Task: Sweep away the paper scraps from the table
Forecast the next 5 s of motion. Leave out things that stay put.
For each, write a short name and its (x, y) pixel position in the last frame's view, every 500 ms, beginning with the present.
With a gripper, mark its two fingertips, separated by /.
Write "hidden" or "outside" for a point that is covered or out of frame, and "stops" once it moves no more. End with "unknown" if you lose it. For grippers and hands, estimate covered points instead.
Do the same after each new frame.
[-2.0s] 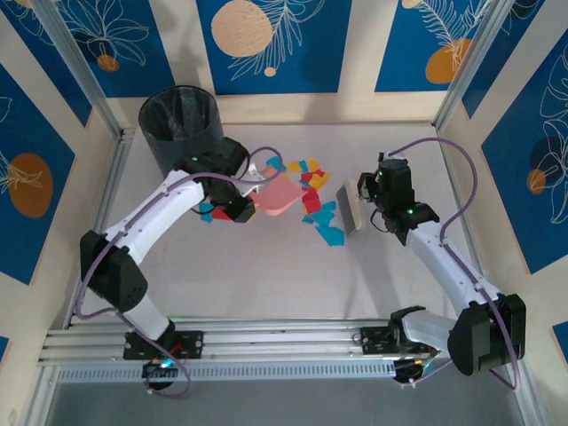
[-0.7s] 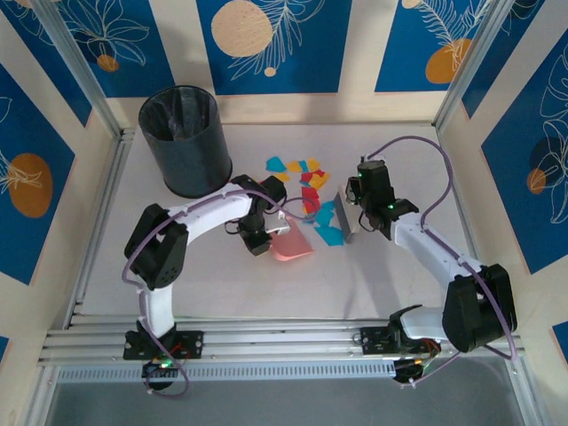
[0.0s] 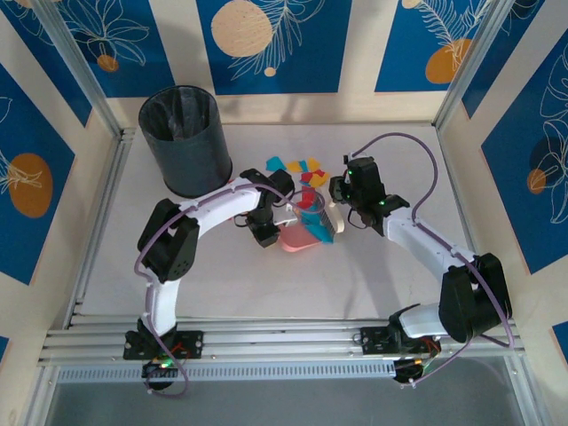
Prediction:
pink dustpan: (294, 231) (291, 232) (288, 233) (289, 230) (292, 226) (287, 230) (282, 234) (276, 243) (276, 253) (283, 252) (288, 248)
cream hand brush: (331, 215) (335, 213) (339, 210) (338, 210) (324, 210) (329, 210) (334, 210) (337, 218) (332, 225) (322, 225) (312, 228)
large blue paper scrap: (319, 233) (320, 237) (320, 242) (320, 242) (317, 240) (316, 241) (315, 243) (314, 244) (312, 245) (307, 246) (300, 248)
blue paper scrap: (311, 217) (314, 218) (318, 218) (316, 218) (305, 219) (299, 223) (292, 226) (285, 234) (284, 243) stops
red paper scrap: (304, 204) (303, 211) (301, 217) (300, 215) (297, 206) (291, 209) (285, 213) (279, 220) (277, 230) (282, 231) (288, 231)
small blue paper scrap: (314, 207) (312, 208) (310, 209) (309, 209) (306, 206) (301, 207) (295, 209) (290, 211) stops
robot's left gripper: (264, 239)/(267, 244) (262, 237)/(265, 242) (259, 241)/(262, 246) (260, 238)/(263, 243) (263, 234)/(267, 240) (263, 235)/(266, 241) (252, 241)/(255, 246) (240, 253)/(244, 258) (240, 265)/(244, 270) (251, 262)/(255, 267) (257, 259)/(261, 265)
robot's right gripper: (335, 182)/(342, 183) (332, 187)/(339, 186) (342, 181)/(350, 181) (341, 180)/(349, 180) (323, 181)/(330, 180) (322, 181)/(329, 180) (331, 176)/(338, 175) (341, 191)/(349, 191) (337, 197)/(344, 198) (327, 194)/(334, 195) (320, 196)/(327, 196)

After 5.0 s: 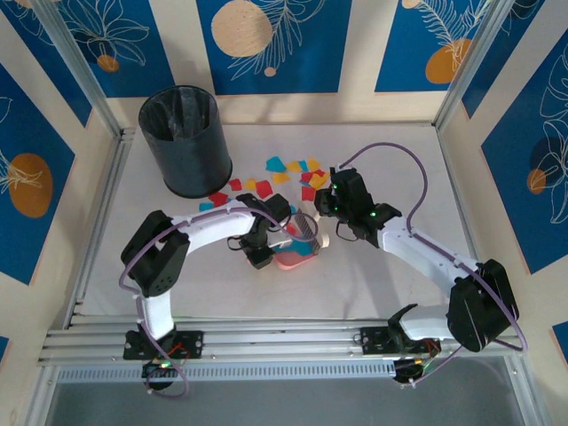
pink dustpan: (288, 248) (288, 248) (288, 248) (289, 243) (283, 208) (273, 152) (248, 114) (214, 85) (200, 87) (197, 84) (196, 80)
cream hand brush: (312, 228) (312, 228) (312, 228) (321, 216) (331, 212) (336, 218) (337, 220) (335, 219) (332, 219) stops
large blue paper scrap: (300, 248) (300, 248) (300, 248) (302, 244) (297, 205) (286, 146) (259, 104) (219, 72) (198, 83) hidden hidden
blue paper scrap: (284, 246) (284, 246) (284, 246) (285, 243) (280, 209) (269, 155) (245, 118) (210, 91) (193, 98) hidden hidden
red paper scrap: (288, 231) (289, 230) (289, 230) (291, 226) (283, 191) (268, 138) (240, 103) (203, 80) (187, 93) hidden hidden
robot's left gripper: (257, 259)/(261, 265) (258, 259)/(261, 264) (258, 258)/(262, 264) (260, 256)/(263, 261) (256, 234)/(260, 239) (257, 185)/(262, 187) (239, 137)/(245, 138) (217, 120)/(222, 118) (210, 121)/(212, 116) (212, 114)/(211, 108) (210, 104)/(208, 98)
robot's right gripper: (320, 196)/(327, 196) (332, 194)/(339, 194) (319, 195)/(326, 195) (321, 190)/(328, 190) (349, 187)/(357, 188) (347, 191)/(354, 191) (344, 192)/(352, 193) (343, 191)/(350, 192) (340, 190)/(347, 190) stops

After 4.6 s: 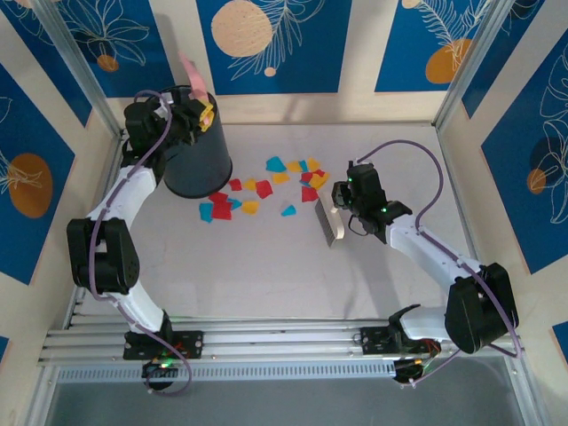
pink dustpan: (196, 83) (196, 79) (197, 81) (205, 110) (213, 136) (218, 147) (220, 151) (239, 167) (260, 189) (274, 217) (283, 217)
cream hand brush: (331, 217) (329, 216) (324, 210) (312, 188) (305, 168) (311, 169) (321, 178) (329, 202) (332, 200) (358, 201) (371, 204)
red paper scrap: (310, 194) (310, 194) (310, 194) hidden (310, 194) (312, 198) (316, 204) (323, 227) (332, 236) stops
yellow paper scrap: (294, 166) (294, 166) (294, 166) (294, 166) (294, 166) (297, 169) (302, 173) (311, 193) (315, 203) stops
small blue paper scrap: (304, 165) (304, 165) (304, 165) hidden hidden hidden hidden hidden hidden (328, 204) (328, 204)
yellow paper scrap: (312, 164) (312, 164) (312, 164) (312, 164) (313, 165) hidden hidden hidden hidden (334, 197) (334, 197)
yellow paper scrap: (319, 180) (319, 180) (319, 180) (319, 180) (319, 180) (322, 183) (328, 187) (343, 201) (350, 204) stops
small red paper scrap: (307, 178) (307, 178) (307, 178) hidden hidden hidden hidden hidden hidden (331, 217) (331, 217)
small red paper scrap: (319, 173) (319, 173) (319, 173) (319, 173) (319, 173) hidden hidden hidden (343, 208) stops
blue paper scrap: (305, 184) (305, 184) (305, 184) hidden hidden hidden hidden hidden (334, 225) stops
robot's left gripper: (212, 112)/(211, 106) (210, 103)/(207, 97) (210, 106)/(209, 101) (215, 146)/(219, 144) (211, 176)/(216, 175) (210, 183)/(216, 182) (212, 186)/(217, 186) (225, 197)/(230, 198) (239, 217)/(244, 220) (246, 238)/(251, 242) (247, 234)/(251, 239)
robot's right gripper: (339, 188)/(346, 189) (338, 187)/(345, 188) (333, 183)/(340, 185) (321, 160)/(328, 161) (323, 139)/(329, 142) (326, 138)/(331, 142) (339, 149)/(345, 153) (351, 174)/(357, 178) (347, 172)/(354, 175) (370, 166)/(377, 169) (387, 172)/(395, 175)

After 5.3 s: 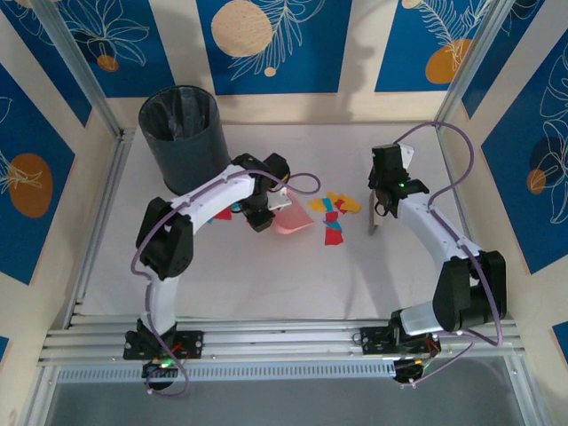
pink dustpan: (288, 213) (291, 214) (295, 214) (298, 215) (300, 214) (301, 213) (297, 217) (288, 227) (284, 241) (288, 245) (294, 243)
cream hand brush: (376, 206) (373, 202) (363, 198) (350, 194) (339, 195) (328, 195) (332, 196) (345, 202) (347, 213) (342, 217) (331, 220)
yellow paper scrap: (317, 205) (317, 205) (316, 205) (314, 204) (304, 206) (295, 207) (292, 207) (290, 209) (286, 221) (287, 227) (286, 233)
small blue paper scrap: (328, 204) (328, 204) (325, 203) (321, 203) (311, 208) (300, 212) (294, 216) (286, 224) (282, 237) (286, 242) (289, 241)
yellow paper scrap: (334, 197) (334, 197) (332, 197) (328, 197) (318, 198) (308, 200) (302, 203) (294, 212) (292, 224) (295, 227) (299, 228)
yellow paper scrap: (350, 204) (350, 204) (345, 203) (338, 203) (326, 205) (313, 207) (306, 210) (299, 219) (296, 233) (300, 236) (304, 236)
small red paper scrap: (331, 217) (331, 217) (330, 216) (328, 215) (324, 217) (320, 220) (316, 222) (313, 227) stops
small red paper scrap: (341, 206) (341, 206) (336, 204) (329, 203) (317, 206) (304, 209) (298, 213) (291, 222) (288, 235) (292, 239) (295, 238)
blue paper scrap: (333, 225) (333, 225) (333, 224) (333, 224) (333, 224) (333, 224) (329, 223) (328, 225) (328, 225) (327, 225) (319, 226)
robot's left gripper: (256, 223)/(260, 228) (262, 218)/(265, 223) (263, 220)/(265, 225) (269, 219)/(271, 224) (270, 219)/(272, 225) (270, 219)/(273, 224) (268, 218)/(270, 224) (255, 234)/(258, 239) (250, 252)/(253, 257) (255, 256)/(258, 261) (261, 253)/(264, 258)
robot's right gripper: (386, 174)/(394, 176) (384, 171)/(391, 173) (376, 166)/(383, 168) (348, 164)/(355, 164) (330, 166)/(337, 166) (325, 168)/(332, 167) (333, 160)/(340, 160) (347, 171)/(354, 171) (351, 183)/(358, 183) (346, 187)/(354, 188) (335, 188)/(342, 188)

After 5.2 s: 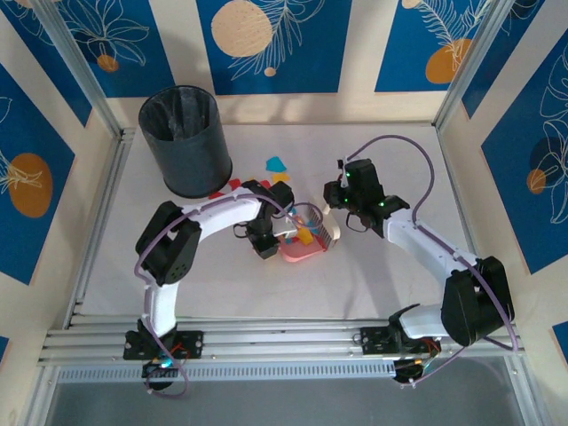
pink dustpan: (297, 241) (293, 243) (289, 245) (289, 250) (290, 256) (297, 255) (301, 250) (303, 248) (295, 230) (289, 183) (275, 128)
cream hand brush: (326, 222) (332, 223) (338, 223) (338, 225) (334, 226) (328, 230) (319, 232) (332, 228) (347, 224) stops
red paper scrap: (320, 241) (321, 243) (322, 244) (322, 245) (321, 246) (315, 248) (319, 250) (320, 249) (314, 226) (309, 172) (294, 115)
yellow paper scrap: (286, 235) (281, 238) (276, 241) (275, 246) (276, 252) (283, 253) (286, 252) (288, 250) (280, 233) (280, 186) (270, 126)
small blue paper scrap: (289, 240) (284, 244) (278, 248) (277, 253) (279, 258) (284, 257) (287, 255) (289, 253) (281, 237) hidden (261, 122)
yellow paper scrap: (300, 230) (294, 233) (289, 236) (288, 241) (291, 247) (296, 249) (295, 252) (298, 249) (296, 225) (290, 178) (275, 124)
yellow paper scrap: (304, 236) (298, 239) (293, 243) (292, 248) (295, 253) (301, 254) (298, 256) (302, 254) (296, 235) (294, 188) (279, 136)
small red paper scrap: (311, 230) (305, 231) (299, 231) (300, 235) (306, 242) (311, 248) (313, 249) (315, 250) (308, 232) (304, 180) (288, 126)
small red paper scrap: (296, 238) (290, 242) (284, 245) (283, 250) (285, 256) (289, 256) (288, 256) (291, 254) (286, 236) hidden hidden
blue paper scrap: (314, 227) (309, 231) (304, 235) (303, 239) (304, 242) (308, 241) (311, 250) (314, 250) (308, 228) (304, 176) (288, 120)
robot's left gripper: (264, 251)/(267, 256) (264, 251)/(267, 256) (259, 254)/(262, 259) (251, 265)/(254, 270) (255, 269)/(258, 274) (262, 266)/(265, 271) (266, 263)/(269, 268) (269, 261)/(272, 266) (265, 247)/(269, 251) (266, 209)/(271, 212) (258, 159)/(264, 161)
robot's right gripper: (328, 189)/(335, 189) (327, 187)/(334, 186) (341, 191)/(349, 191) (344, 195)/(352, 195) (340, 198)/(348, 198) (332, 200)/(339, 200) (326, 203)/(333, 202) (338, 199)/(345, 199) (353, 196)/(361, 196) (351, 197)/(358, 197) (348, 197)/(355, 198)

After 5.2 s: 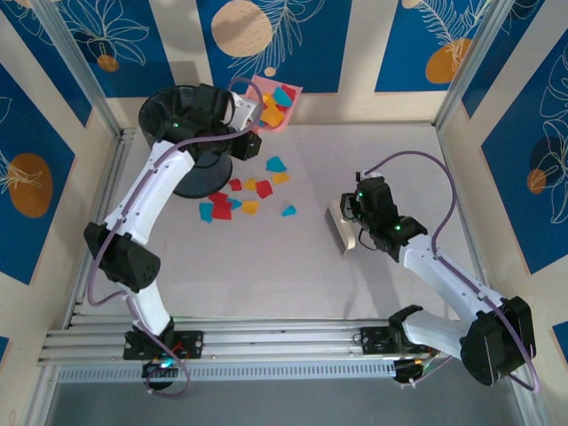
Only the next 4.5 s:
pink dustpan: (269, 106) (237, 93) (214, 88) (203, 88) (200, 90) (197, 91) (193, 91) (189, 91) (193, 92) (199, 83)
cream hand brush: (342, 225) (340, 227) (340, 228) (340, 228) (339, 228) (339, 227) (339, 227) (339, 227) (338, 227) (330, 228)
red paper scrap: (288, 92) (253, 76) (224, 71) (209, 73) hidden hidden hidden hidden hidden hidden
yellow paper scrap: (266, 101) (232, 90) (207, 87) (196, 88) hidden hidden hidden hidden hidden hidden
yellow paper scrap: (269, 103) (237, 89) (212, 86) (200, 89) hidden hidden hidden hidden hidden hidden
yellow paper scrap: (272, 114) (241, 100) (216, 94) (203, 94) hidden hidden hidden hidden hidden hidden
small red paper scrap: (282, 104) (249, 87) (222, 82) (208, 83) hidden hidden hidden hidden hidden hidden
blue paper scrap: (282, 98) (249, 81) (221, 77) (204, 82) (198, 90) (193, 97) (191, 102) hidden hidden hidden
robot's left gripper: (252, 143)/(258, 146) (227, 128)/(234, 129) (211, 125)/(217, 124) (203, 125)/(207, 122) (206, 120)/(208, 115) (209, 121)/(210, 116) (209, 120)/(208, 114) (208, 114)/(204, 108) (213, 114)/(210, 109) (214, 117)/(214, 112)
robot's right gripper: (348, 197)/(355, 198) (346, 198)/(354, 198) (346, 199)/(354, 199) (346, 199)/(354, 199) (346, 198)/(353, 199) (346, 198)/(353, 198) (346, 198)/(353, 199) (346, 198)/(353, 199) (345, 198)/(353, 198) (336, 198)/(343, 198)

